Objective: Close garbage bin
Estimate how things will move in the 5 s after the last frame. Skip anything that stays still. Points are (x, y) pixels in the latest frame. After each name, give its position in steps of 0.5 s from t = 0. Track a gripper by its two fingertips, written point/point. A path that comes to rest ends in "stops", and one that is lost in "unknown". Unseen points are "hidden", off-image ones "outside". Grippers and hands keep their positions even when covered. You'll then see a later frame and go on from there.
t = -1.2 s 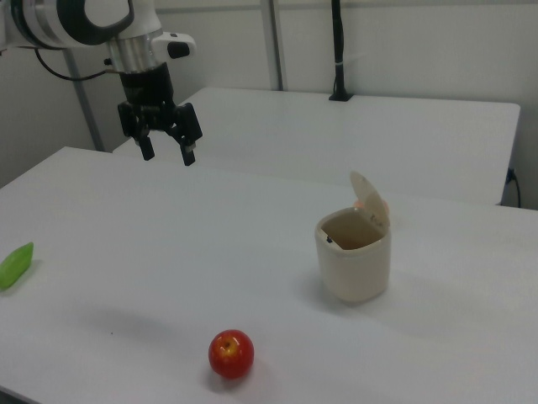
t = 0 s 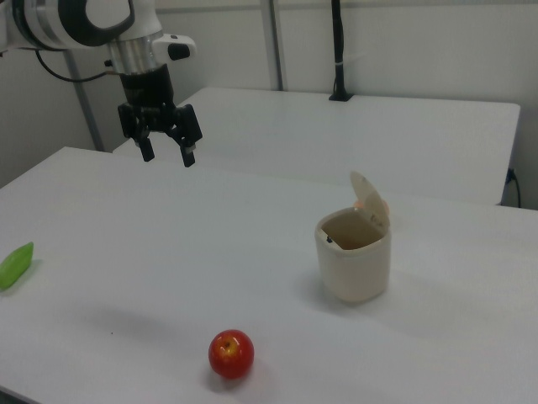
cream garbage bin lid: (370, 201) (370, 201) (370, 201) (370, 201) (370, 201) (370, 201) (370, 201) (367, 205) (363, 210) (359, 215) (355, 222)
gripper: (190, 165)/(153, 160) (186, 168)/(159, 165) (174, 171)/(173, 170) (191, 164)/(191, 164) (259, 157)/(259, 157) (324, 149)/(324, 149) (368, 157)/(368, 157) (380, 166)/(380, 165) (370, 182)/(370, 182) (351, 206)/(351, 205) (344, 222)/(344, 222)

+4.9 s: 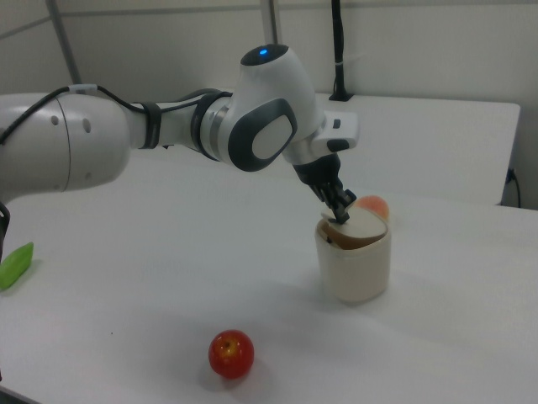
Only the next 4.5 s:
gripper: (345, 220)/(345, 220) (341, 232)/(341, 232) (341, 232)/(341, 232) (341, 234)/(341, 233) (342, 233)/(341, 233) (336, 209)/(336, 209) (253, 174)/(253, 174) (172, 173)/(172, 173) (166, 170)/(158, 170) (182, 165)/(148, 164)

